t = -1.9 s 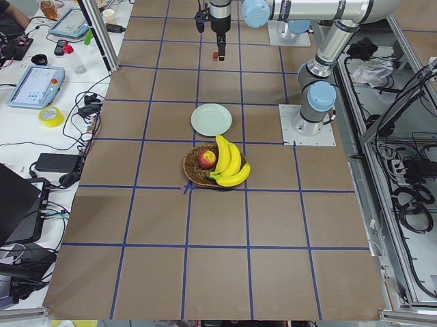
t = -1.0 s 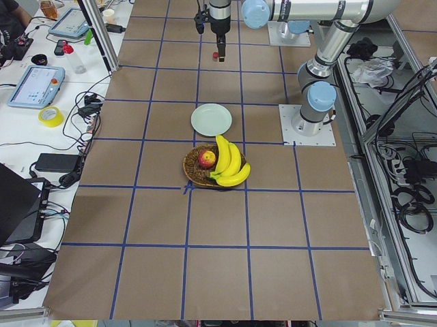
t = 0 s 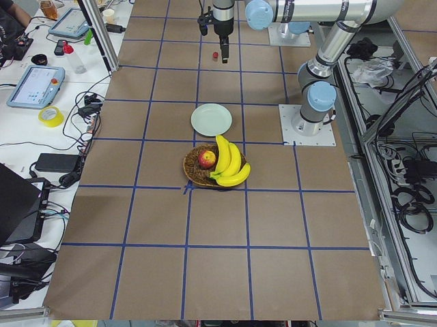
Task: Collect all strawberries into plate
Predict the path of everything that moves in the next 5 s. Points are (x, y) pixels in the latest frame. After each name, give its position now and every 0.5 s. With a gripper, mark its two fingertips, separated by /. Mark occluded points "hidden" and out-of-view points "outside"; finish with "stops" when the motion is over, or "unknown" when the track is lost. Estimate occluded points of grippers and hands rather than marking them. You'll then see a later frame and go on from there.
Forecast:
red strawberry: (215, 55) (215, 55) hidden hidden hidden hidden hidden hidden hidden hidden (221, 81)
robot's left gripper: (225, 63)/(223, 50) (223, 65)/(221, 52) (219, 67)/(219, 54) stops
robot's right gripper: outside outside (199, 17)/(206, 10) (204, 42)/(216, 36) (210, 51)/(222, 47) (210, 56)/(222, 51) (214, 58)/(219, 56) (212, 57)/(216, 55) (218, 72)/(221, 69) (222, 84)/(223, 81) (220, 79)/(223, 73)

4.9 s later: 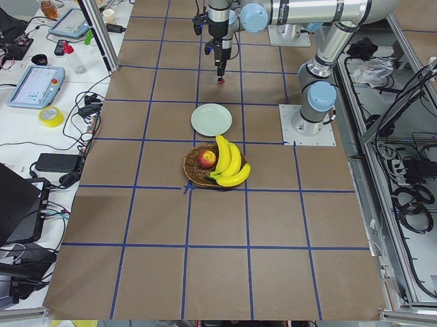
robot's right gripper: (221, 82)/(223, 77) (213, 50)/(217, 42) (207, 27)/(214, 18) (212, 28)/(221, 21) (216, 32)/(226, 26) (218, 32)/(228, 26) (221, 32)/(225, 30) (216, 28)/(219, 25) (213, 38)/(215, 35) (209, 69)/(210, 66) (207, 81)/(208, 78)

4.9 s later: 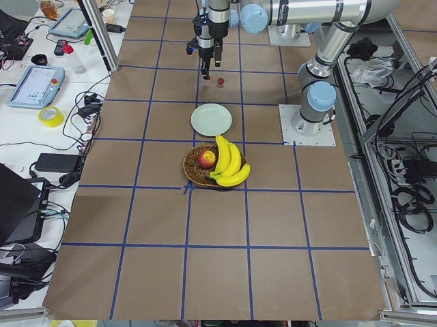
robot's right gripper: (207, 80)/(208, 77) (211, 84)/(213, 82) (216, 85)/(220, 78) (206, 62)/(211, 54) (203, 33)/(205, 24) (214, 24)/(215, 16) (219, 30)/(219, 22) (220, 31)/(220, 24) (220, 30)/(220, 27) (214, 30)/(215, 27) (209, 50)/(211, 47)

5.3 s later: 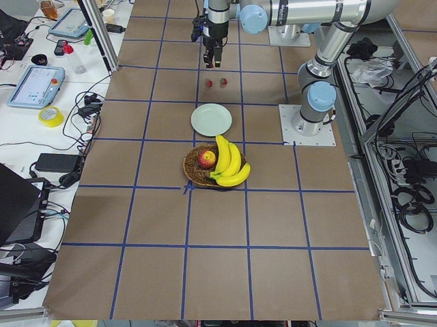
red strawberry: (209, 65) (209, 72) (208, 76) (208, 76) (208, 76) (208, 76) (208, 76) (208, 76) hidden hidden hidden
robot's left gripper: (218, 68)/(217, 55) (218, 68)/(217, 55) (218, 68)/(217, 55) (217, 67)/(217, 55) (212, 71)/(212, 58) (207, 74)/(204, 60) (203, 78)/(200, 65) (205, 85)/(202, 73) (208, 89)/(205, 77) (210, 93)/(207, 81) (210, 93)/(207, 83)
robot's right gripper: (209, 68)/(211, 65) (208, 74)/(210, 72) (209, 76)/(212, 71) (205, 70)/(211, 63) (200, 32)/(205, 25) outside outside outside outside outside outside

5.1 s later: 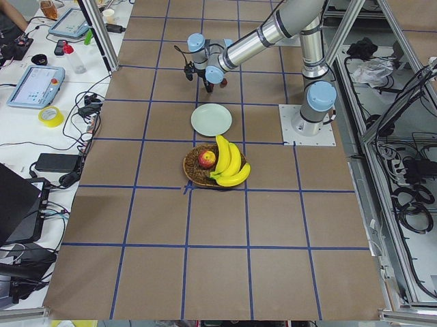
red strawberry: (210, 86) (208, 87) (205, 88) (203, 89) (206, 104) (210, 119) (216, 121) (221, 123) stops
robot's left gripper: (210, 93)/(207, 83) (209, 90)/(208, 86) (204, 87)/(203, 82) (202, 94)/(201, 90) (202, 115)/(202, 110) (209, 124)/(209, 120) (210, 126)/(210, 120) (202, 112)/(199, 99) (197, 88)/(194, 75) (201, 79)/(198, 66) (206, 82)/(204, 70)

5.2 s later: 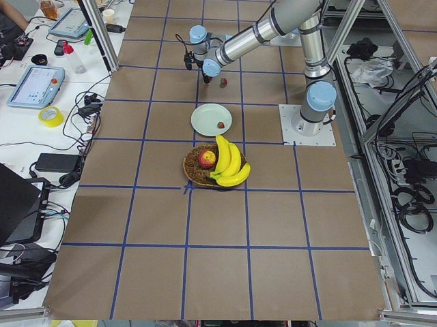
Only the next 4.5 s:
red strawberry: (208, 76) (208, 76) (207, 80) (205, 93) (203, 104) (205, 108) (206, 111) stops
robot's left gripper: (207, 83)/(205, 72) (209, 82)/(208, 76) (203, 78)/(202, 73) (197, 95)/(196, 90) (204, 110)/(204, 105) (207, 114)/(207, 109) (205, 112)/(205, 99) (208, 85)/(206, 71) (220, 82)/(218, 70) (224, 86)/(222, 74)

